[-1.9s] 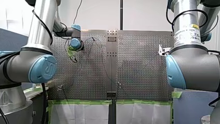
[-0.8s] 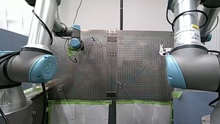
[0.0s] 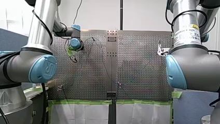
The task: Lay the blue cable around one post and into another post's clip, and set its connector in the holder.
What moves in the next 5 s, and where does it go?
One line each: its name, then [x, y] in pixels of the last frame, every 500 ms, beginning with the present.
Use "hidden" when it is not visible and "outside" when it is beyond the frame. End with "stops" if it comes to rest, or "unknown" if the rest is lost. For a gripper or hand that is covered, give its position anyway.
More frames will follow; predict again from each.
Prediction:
robot's left gripper: [82, 47] [82, 47] [82, 47] [82, 47] [82, 47] [82, 47] [82, 47] [82, 47] [83, 46] [86, 46] [84, 42]

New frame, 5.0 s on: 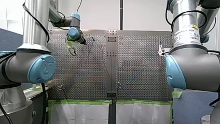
robot's left gripper: [84, 42] [82, 37] [83, 36] [87, 32] [87, 32] [83, 32] [83, 32] [84, 32] [87, 38] [92, 50] [95, 66]

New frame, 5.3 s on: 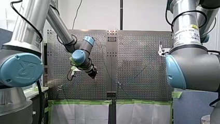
robot's left gripper: [95, 75] [91, 85] [91, 86] [94, 83] [95, 79] [93, 81] stops

